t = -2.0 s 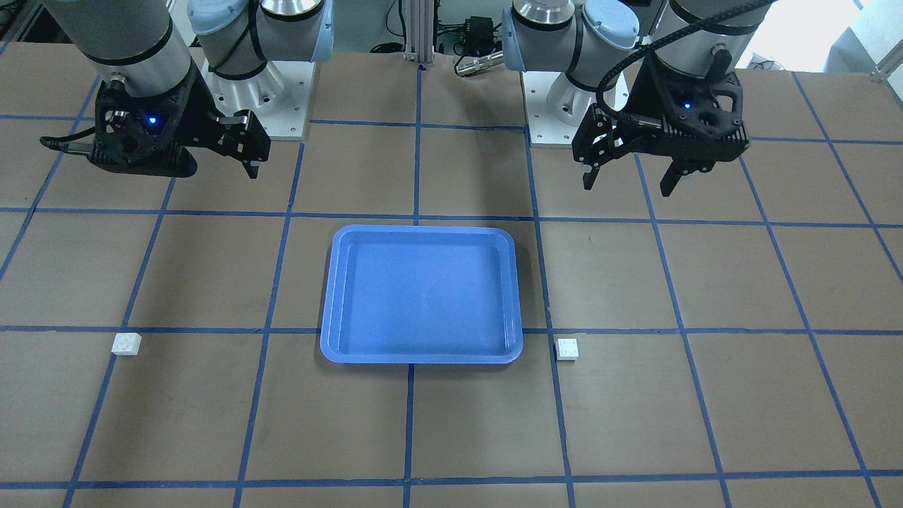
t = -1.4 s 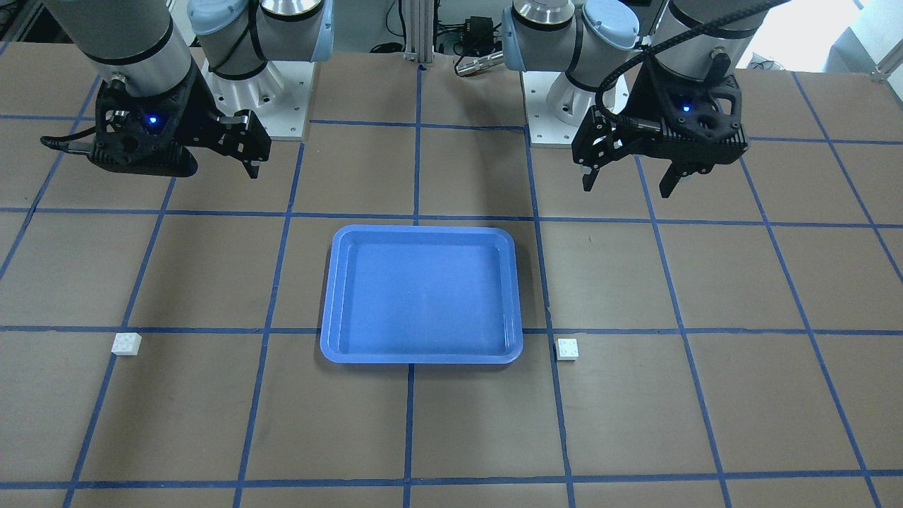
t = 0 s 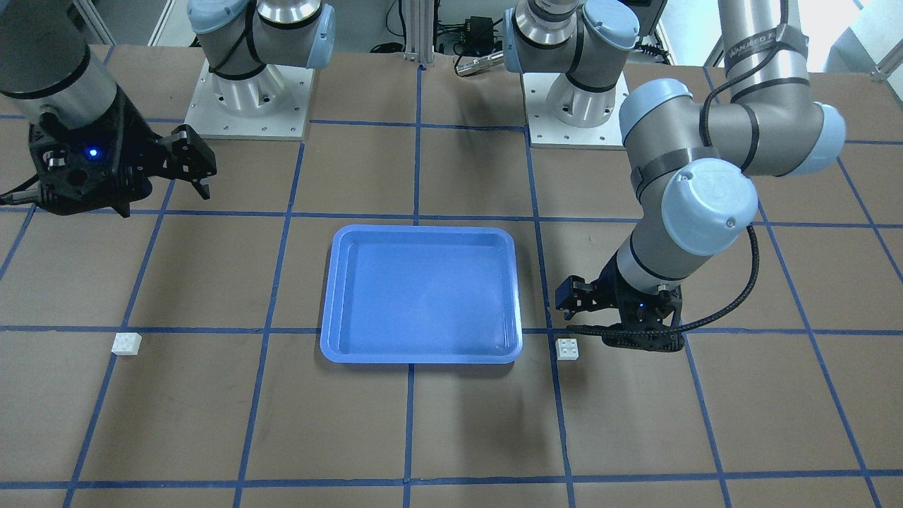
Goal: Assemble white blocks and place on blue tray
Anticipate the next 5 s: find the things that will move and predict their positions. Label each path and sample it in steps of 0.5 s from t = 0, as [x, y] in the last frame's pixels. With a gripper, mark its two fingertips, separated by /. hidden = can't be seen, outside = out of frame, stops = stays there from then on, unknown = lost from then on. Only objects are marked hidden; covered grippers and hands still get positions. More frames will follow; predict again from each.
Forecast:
small white block: [567, 349] [567, 349] [567, 349] [569, 350] [571, 352] [560, 349] [531, 340] [503, 331] [477, 314] [450, 298] [431, 287]
robot's left gripper: [626, 317]/[570, 313] [609, 327]/[557, 322] [601, 343]/[553, 339] [596, 347]/[553, 344] [584, 349]/[562, 347] [586, 350]/[566, 349] [554, 343]/[534, 342] [495, 327]/[476, 328] [459, 306]/[440, 308] [448, 291]/[429, 293] [443, 288]/[424, 289]
robot's right gripper: [205, 195]/[132, 212] [136, 212]/[72, 253] [84, 240]/[35, 293] [69, 278]/[42, 337] [89, 300]/[73, 357] [100, 308]/[90, 362] [111, 310]/[103, 363] [119, 313]/[112, 365] [123, 314]/[115, 365] [126, 316]/[119, 361] [128, 322]/[123, 354]

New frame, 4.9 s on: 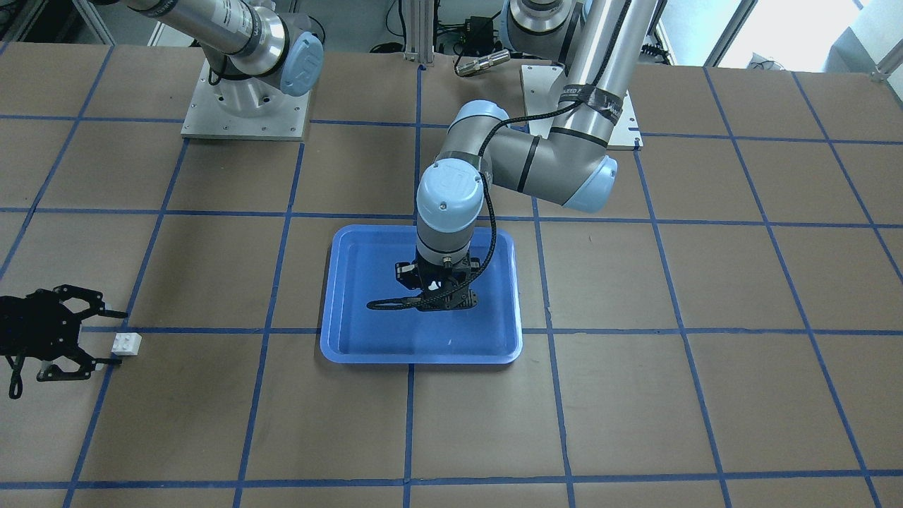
small white block: [127, 343] [126, 333] [126, 323] [189, 316] [277, 311] [346, 301] [389, 286] [393, 287] [397, 288] [402, 287] [407, 287]
robot's left gripper: [443, 289]/[425, 290] [448, 286]/[419, 288] [467, 289]/[420, 293] [500, 292]/[449, 299] [509, 289]/[459, 294] [505, 289]/[465, 292] [476, 290]/[469, 292] [466, 287]/[462, 288] [456, 282]/[453, 282] stops
robot's right gripper: [127, 318]/[121, 358] [129, 327]/[127, 348] [119, 316]/[117, 337] [172, 301]/[170, 324] [270, 293]/[269, 316] [352, 294]/[351, 315] [386, 277]/[385, 295] [389, 274]/[389, 292] [395, 278]/[396, 296] [402, 280]/[403, 297] [405, 278]/[406, 296]

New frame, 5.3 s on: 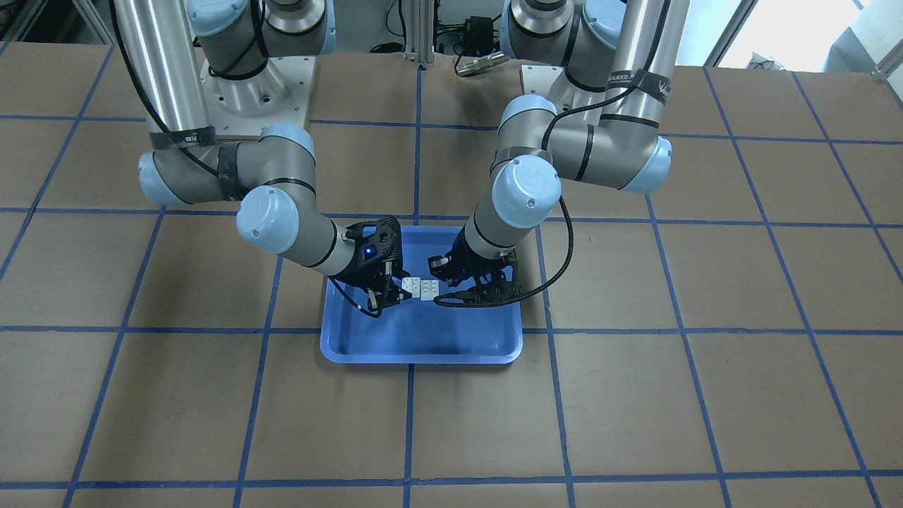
robot's left gripper: [453, 282]/[450, 282] [452, 281]/[449, 281] [452, 281]/[448, 281] [452, 281]/[448, 282] [450, 288]/[446, 289] [444, 288]/[441, 289] [441, 287]/[438, 287] [440, 286]/[437, 287] [439, 288]/[436, 289] [440, 294]/[436, 294] [481, 295]/[473, 295]
robot's right gripper: [407, 277]/[408, 294] [408, 275]/[409, 295] [407, 268]/[407, 301] [406, 255]/[398, 301] [381, 234]/[358, 282] [343, 212]/[308, 259] [313, 204]/[273, 250] [293, 209]/[241, 244] [264, 229]/[199, 241] [250, 229]/[186, 223] [251, 198]/[189, 187]

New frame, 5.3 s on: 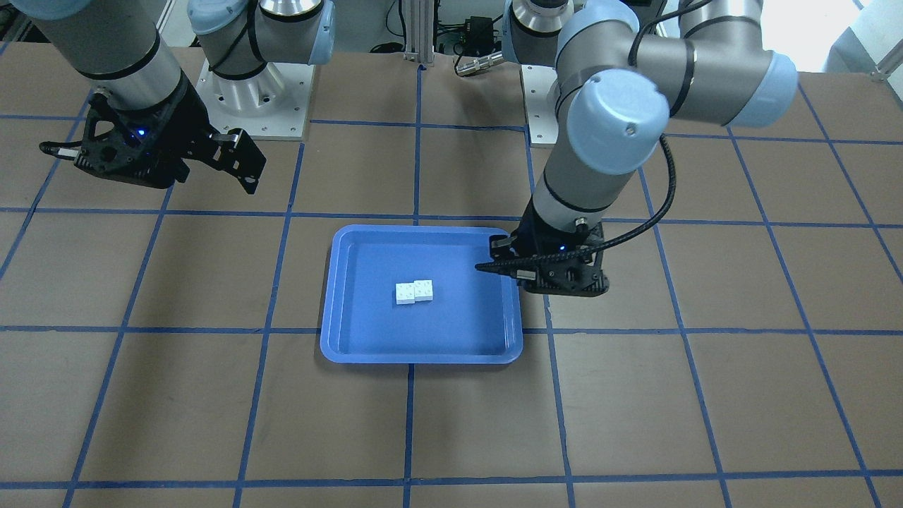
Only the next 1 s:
robot's left gripper: [545, 271]/[536, 271] [628, 208]/[601, 205] [663, 195]/[592, 187]
robot's right gripper: [253, 187]/[190, 176] [251, 173]/[188, 163] [250, 169]/[186, 158]

